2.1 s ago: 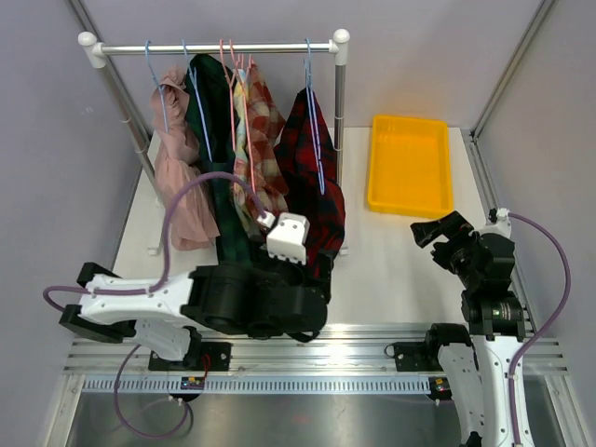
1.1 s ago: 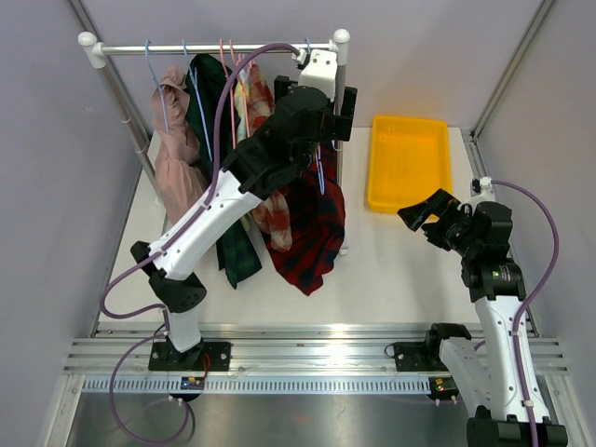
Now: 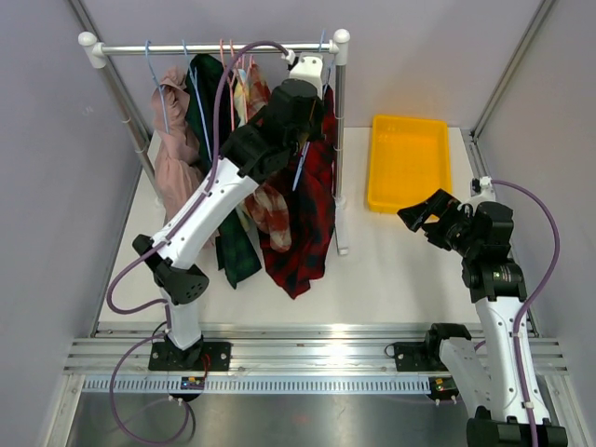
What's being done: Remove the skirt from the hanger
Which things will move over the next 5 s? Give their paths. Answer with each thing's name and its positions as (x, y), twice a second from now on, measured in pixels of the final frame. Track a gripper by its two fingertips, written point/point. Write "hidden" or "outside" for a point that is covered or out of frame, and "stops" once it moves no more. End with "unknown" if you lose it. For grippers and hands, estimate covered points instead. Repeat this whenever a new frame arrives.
red and black plaid skirt: (302, 198) (286, 194) (288, 207) (290, 205) (289, 224) (289, 265) (292, 219) (306, 226) (339, 220) (382, 193) (431, 165)
red and cream plaid skirt: (264, 158) (242, 168) (244, 171) (249, 170) (248, 173) (249, 175) (258, 163) (261, 158) stops
pastel floral skirt: (243, 151) (231, 155) (231, 155) (235, 155) (235, 155) (235, 156) (237, 152) stops
dark green plaid skirt: (222, 170) (212, 171) (207, 171) (209, 171) (210, 171) (211, 171) stops
pink ruffled skirt: (181, 164) (174, 164) (164, 157) (166, 157) (168, 158) (168, 158) (170, 159) (174, 162) stops
blue wire hanger: (314, 112) (276, 110) (275, 112) (281, 112) (281, 117) (288, 117) (273, 106) (268, 182) (269, 250) (256, 283) (255, 273)
pink wire hanger: (245, 116) (237, 116) (233, 116) (236, 116) (237, 116) (240, 116) stops
robot's left gripper: (315, 116)/(316, 116) (277, 108)/(277, 108) (278, 113)/(278, 113) (289, 114)/(289, 114) (286, 120)/(287, 120) (291, 113)/(291, 113) (273, 95)/(273, 95) (260, 190)/(261, 190) (289, 261)/(290, 261) (258, 291)/(258, 291) (263, 277)/(263, 277)
robot's right gripper: (400, 211)/(423, 224) (353, 166)/(379, 168) (281, 212)/(314, 201) (295, 210)/(300, 209) (288, 229)/(288, 229) (293, 249)/(293, 249) (300, 270)/(300, 270) (329, 212)/(329, 212) (357, 193)/(357, 193) (439, 144)/(439, 144) (475, 58)/(475, 58)

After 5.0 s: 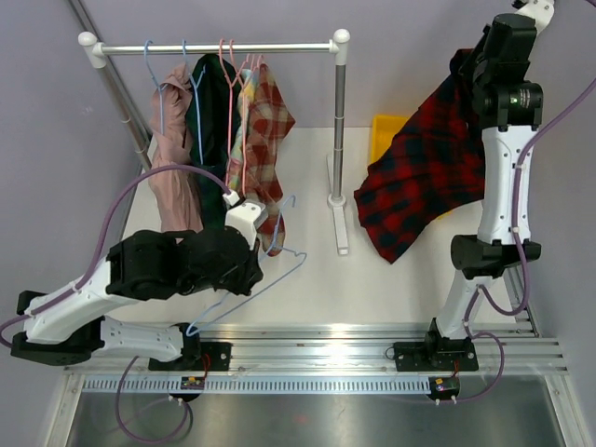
red and black plaid skirt: (434, 163) (407, 184) stops
red and cream plaid skirt: (261, 158) (261, 158) (261, 158) (263, 158) (263, 158) (263, 156) (259, 151) (243, 172) (236, 181) (242, 185) (249, 209)
blue wire hanger: (255, 272) (261, 216) (288, 118) (303, 114) (309, 112) (307, 110) (303, 111) (306, 106) (312, 106) (318, 111) (325, 115)
pink wire hanger: (245, 116) (245, 116) (245, 116) (245, 116) (245, 116) (246, 115) (241, 101) (227, 105) (216, 114) (212, 111) (212, 103)
robot's left gripper: (261, 275)/(261, 275) (270, 213)/(271, 213) (291, 123)/(292, 123) (290, 118)/(306, 119) (220, 109)/(241, 107) (243, 125)/(256, 124) (250, 111)/(251, 111) (217, 110)/(217, 110) (225, 125)/(225, 125) (212, 127)/(212, 127) (211, 114)/(211, 114)
robot's right gripper: (476, 59)/(476, 59) (391, 156)/(419, 167) (395, 155)/(425, 165) (391, 179)/(421, 188) (388, 181)/(417, 190) (387, 184)/(417, 192) (375, 185)/(403, 189) (264, 206)/(293, 185) (219, 237)/(246, 213) (262, 261)/(262, 261) (299, 311)/(299, 311)

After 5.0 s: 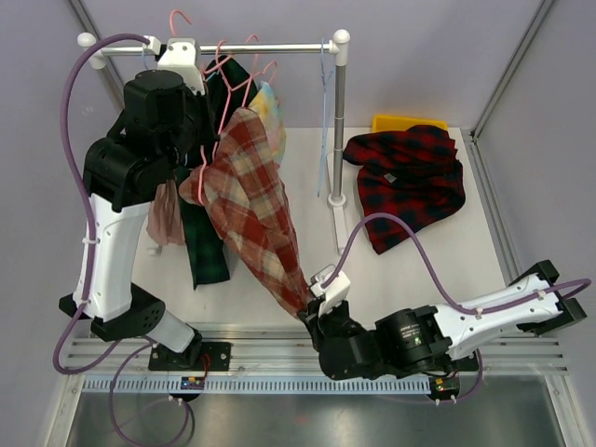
red and cream plaid skirt: (250, 210) (288, 267) (380, 255) (418, 230) (404, 222) (419, 189) (425, 185) stops
pastel floral skirt: (250, 154) (240, 159) (244, 157) (246, 156) (246, 156) (245, 156) (243, 157) (233, 153) (225, 146) stops
dark green plaid skirt: (209, 170) (205, 168) (205, 168) (205, 168) (205, 168) (205, 168) (206, 168) (199, 167) (190, 164) (191, 163) (196, 163)
pink ruffled skirt: (170, 160) (164, 155) (164, 155) (164, 155) (164, 155) (164, 155) (164, 155) (153, 153) (144, 151) (147, 151) (151, 152)
blue wire hanger: (325, 115) (317, 114) (321, 114) (324, 113) (327, 112) (329, 111) (325, 113) (297, 104) (297, 94) (301, 93) (292, 95)
pink wire hanger: (212, 102) (191, 111) (236, 146) (251, 144) (254, 132) (258, 101) (280, 109) (265, 105) (248, 100) stops
pink wire hanger: (233, 112) (230, 110) (232, 110) (233, 110) (233, 110) (233, 110) (233, 110) (219, 107) (205, 100) stops
blue wire hanger: (197, 114) (194, 110) (194, 112) (194, 112) (194, 112) (194, 112) (194, 111) (181, 109) (168, 105) stops
blue wire hanger: (160, 104) hidden (157, 104) (157, 104) (157, 104) (157, 104) (157, 103) (144, 103) (130, 101) stops
white and silver clothes rack: (228, 130) (228, 129) (228, 130) (228, 130) (228, 130) (228, 130) (228, 129) (216, 127) (202, 121) stops
robot's left gripper: (210, 114)/(210, 114) (188, 124)/(189, 124) (232, 162)/(232, 162) (254, 150)/(254, 150) (249, 153)/(249, 153) (252, 106)/(253, 106) (260, 133)/(284, 136) (240, 151)/(276, 155) (235, 155)/(271, 157) (233, 159)/(269, 161) (240, 157)/(276, 160)
robot's right gripper: (300, 311)/(300, 311) (331, 311)/(331, 311) (413, 188)/(413, 188) (432, 137)/(432, 137) (483, 114)/(483, 114) (427, 119)/(458, 121) (405, 177)/(435, 186) (319, 183)/(344, 183) (299, 182)/(324, 178) (300, 186)/(324, 182) (333, 165)/(363, 162)

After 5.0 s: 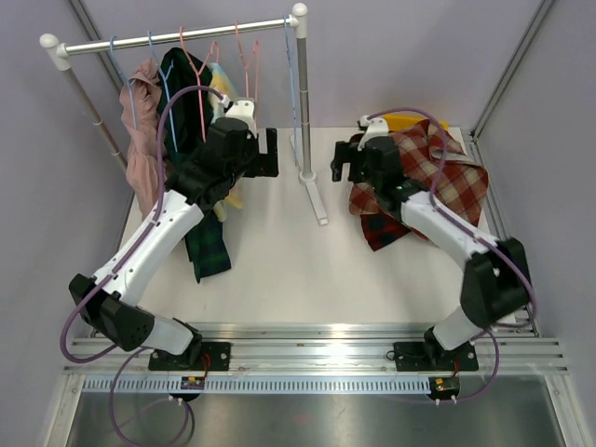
pastel floral skirt: (224, 142) (225, 142) (227, 142) (230, 142) (228, 143) (219, 145) (226, 160) (228, 164) (224, 175) (280, 243) (368, 212)
pink wire hanger: (203, 99) (203, 99) (204, 99) (207, 99) (205, 95) (192, 87) (205, 96) (202, 102) (189, 104) (184, 112) (189, 136)
robot's left gripper: (240, 157)/(276, 159) (207, 134)/(250, 135) (183, 104)/(228, 101) (196, 105)/(228, 102) (215, 107)/(216, 107) (201, 92)/(201, 92) (215, 111)/(216, 111) (213, 121)/(213, 121) (199, 124)/(199, 124) (183, 105)/(183, 105) (194, 146)/(194, 146)
robot's right gripper: (333, 165)/(363, 162) (381, 174)/(415, 175) (388, 193)/(423, 194) (391, 198)/(427, 197) (392, 198)/(427, 196) (368, 181)/(401, 172) (249, 230)/(283, 200) (213, 235)/(245, 207) (249, 231)/(249, 231) (314, 275)/(314, 275) (411, 126)/(411, 126)

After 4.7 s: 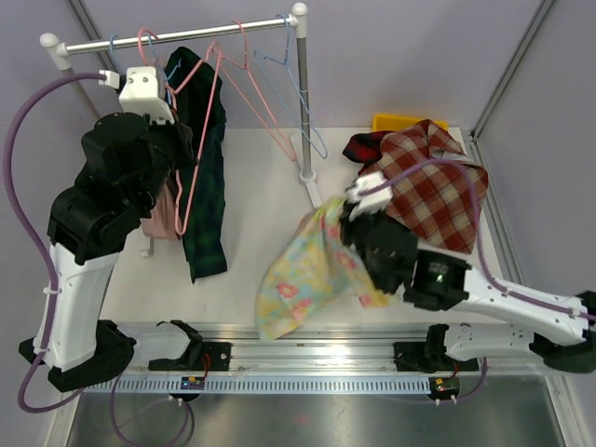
pastel floral skirt: (319, 268) (409, 164) (401, 163) stops
dark green plaid skirt: (199, 163) (199, 163) (199, 163) (199, 163) (199, 163) (199, 163) (203, 160) (194, 187) (192, 199) (206, 203) (224, 189)
pink wire hanger: (186, 126) (191, 144) (200, 108) (224, 93) (227, 96) (227, 98) (230, 95) (229, 98) (239, 92) (237, 95) (244, 96)
blue wire hanger: (169, 104) (169, 104) (169, 104) (169, 104) (169, 104) (169, 104) (172, 102) (163, 97) (163, 103) (191, 106) (193, 94)
robot's left gripper: (189, 130)/(189, 130) (195, 148)/(195, 148) (211, 113)/(212, 113) (227, 96)/(228, 96) (203, 108)/(232, 105) (163, 120)/(191, 114) (184, 115)/(184, 115) (172, 112)/(172, 112) (167, 116)/(167, 116) (198, 118)/(198, 118) (201, 112)/(202, 112)
robot's right gripper: (343, 199)/(343, 199) (438, 86)/(438, 86) (435, 124)/(469, 134) (424, 171)/(455, 187) (424, 172)/(455, 188) (422, 175)/(454, 191) (418, 176)/(450, 191) (361, 176)/(395, 173) (242, 223)/(279, 196) (174, 237)/(214, 210) (199, 240)/(199, 240)

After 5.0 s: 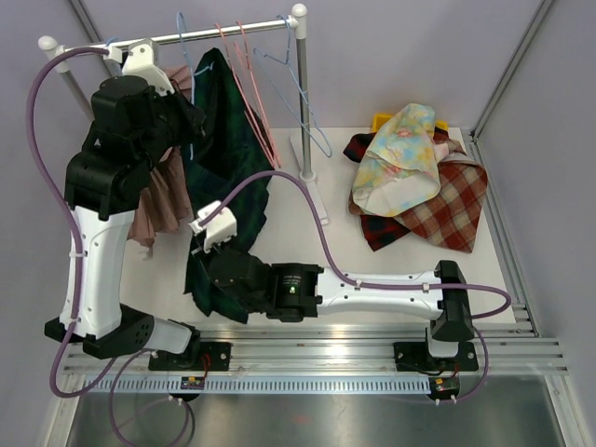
dark green plaid skirt: (225, 188) (239, 216) (245, 222) (329, 254) (492, 172) (420, 178) (414, 180) stops
pink ruffled skirt: (162, 152) (169, 144) (168, 144) (169, 144) (169, 144) (168, 143) (168, 139) (174, 149) (169, 142) (169, 142) (177, 142)
blue wire hanger: (293, 90) (292, 90) (292, 90) (293, 90) (294, 90) (298, 82) (291, 80) (293, 82) (284, 80) (286, 80) (290, 82)
pink wire hanger: (244, 96) (235, 97) (238, 97) (242, 94) (238, 94) (238, 89) stops
blue wire hanger: (193, 93) (196, 114) (166, 176) (179, 150) (184, 113) (192, 80) (206, 90) (222, 93) (210, 93) stops
robot's left gripper: (201, 112)/(201, 112) (193, 111)/(193, 111) (161, 170)/(162, 170) (176, 148)/(176, 148) (182, 114)/(182, 114) (190, 77)/(191, 77) (212, 100)/(213, 99) (132, 109)/(173, 98) (110, 122)/(143, 109) (125, 90)/(145, 82) (148, 96)/(149, 96)
robot's right gripper: (202, 242)/(202, 242) (230, 286)/(230, 286) (263, 205)/(263, 205) (380, 187)/(380, 187) (473, 60)/(473, 60) (395, 139)/(427, 144) (390, 171)/(420, 180) (398, 172)/(430, 181) (389, 188)/(419, 198) (378, 187)/(406, 196) (378, 188)/(406, 196)

